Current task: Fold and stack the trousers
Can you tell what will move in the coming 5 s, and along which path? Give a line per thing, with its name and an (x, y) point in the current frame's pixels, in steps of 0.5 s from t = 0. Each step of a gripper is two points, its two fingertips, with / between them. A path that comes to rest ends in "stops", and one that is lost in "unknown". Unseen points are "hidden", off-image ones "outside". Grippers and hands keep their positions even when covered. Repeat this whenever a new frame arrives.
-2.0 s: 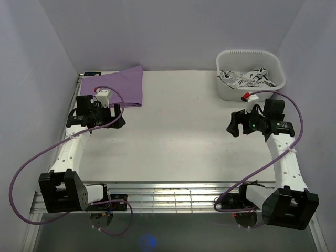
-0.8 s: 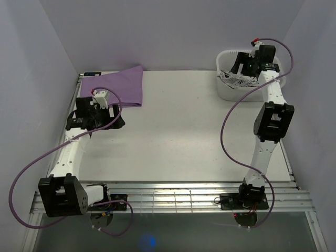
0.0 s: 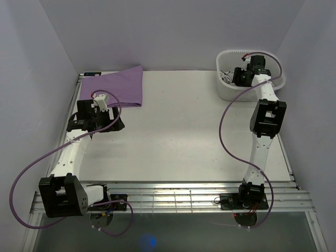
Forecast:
newspaper-print trousers: (246, 79) (249, 70) (252, 58) (254, 50) (202, 118) (202, 115) stops
robot's left gripper: (109, 127)/(124, 126) (109, 127)/(124, 126) (108, 124)/(123, 122) (107, 121)/(122, 119) (109, 120)/(124, 119) (112, 123)/(126, 121) (112, 124)/(126, 123) (113, 126)/(127, 124) (153, 104)/(162, 109) (166, 107)/(175, 113) (167, 111)/(176, 117)
robot's right gripper: (230, 87)/(237, 88) (236, 80)/(237, 80) (279, 0)/(281, 0) outside (202, 99)/(216, 89) (244, 57)/(261, 56) (248, 87)/(264, 88) (238, 88)/(245, 89) (242, 80)/(242, 80) (239, 86)/(250, 85) (242, 91)/(244, 90)

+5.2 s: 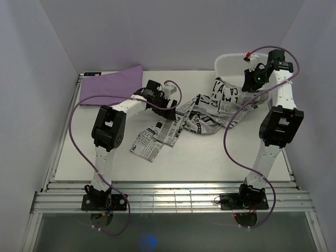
newspaper-print trousers: (202, 115) (204, 115) (205, 115) (209, 126) (193, 136) (178, 144) (180, 145) (182, 146) (182, 146) (182, 142) (187, 143)
robot's left gripper: (166, 114)/(176, 119) (166, 114)/(176, 119) (167, 117)/(176, 122) (169, 129)/(169, 129) (115, 134)/(115, 134) (104, 145)/(104, 145) (100, 136)/(103, 139) (97, 133)/(103, 137) (95, 148)/(98, 150) (86, 124)/(86, 124) (87, 124)/(87, 124)
robot's right gripper: (243, 90)/(243, 90) (247, 70)/(248, 70) (239, 71)/(240, 71) (242, 106)/(243, 106) (227, 133)/(233, 126) (227, 129)/(236, 122) (234, 139)/(239, 135) (251, 153)/(257, 146) (234, 126)/(242, 121) (233, 139)/(239, 135) (246, 145)/(253, 142)

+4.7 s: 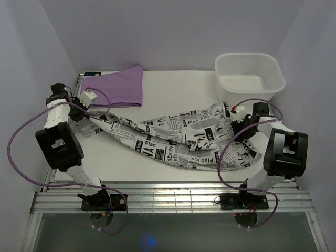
newspaper-print trousers: (183, 139) (188, 146) (189, 151) (188, 151) (185, 147) (183, 145) (183, 145) (183, 145) (182, 144) (179, 142) (177, 140)
robot's left gripper: (82, 118)/(82, 118) (88, 135)/(90, 138) (84, 126)/(89, 134) (74, 132)/(79, 138) (76, 137)/(76, 137) (82, 108)/(87, 113) (72, 132)/(78, 136) (82, 152)/(90, 152) (84, 152)/(96, 153) (76, 150)/(76, 150) (68, 150)/(68, 150)
robot's right gripper: (236, 140)/(243, 136) (250, 150)/(256, 146) (249, 136)/(258, 132) (238, 127)/(246, 123) (236, 129)/(242, 126) (249, 130)/(256, 129) (247, 133)/(261, 128) (249, 146)/(262, 139) (248, 157)/(262, 150) (251, 160)/(265, 152) (253, 158)/(267, 151)

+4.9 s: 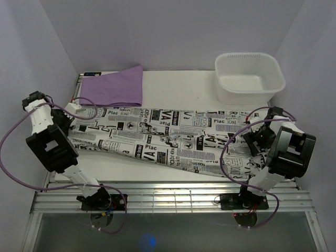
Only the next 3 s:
robot's left gripper: (67, 136)/(67, 136) (75, 152)/(75, 152) (63, 131)/(72, 137) (87, 128)/(95, 131) (99, 116)/(107, 118) (101, 127)/(106, 130) (89, 113)/(98, 118)
robot's right gripper: (254, 155)/(268, 148) (256, 149)/(271, 142) (261, 130)/(276, 122) (252, 139)/(257, 137) (241, 124)/(245, 123) (248, 140)/(251, 137) (247, 118)/(257, 107)

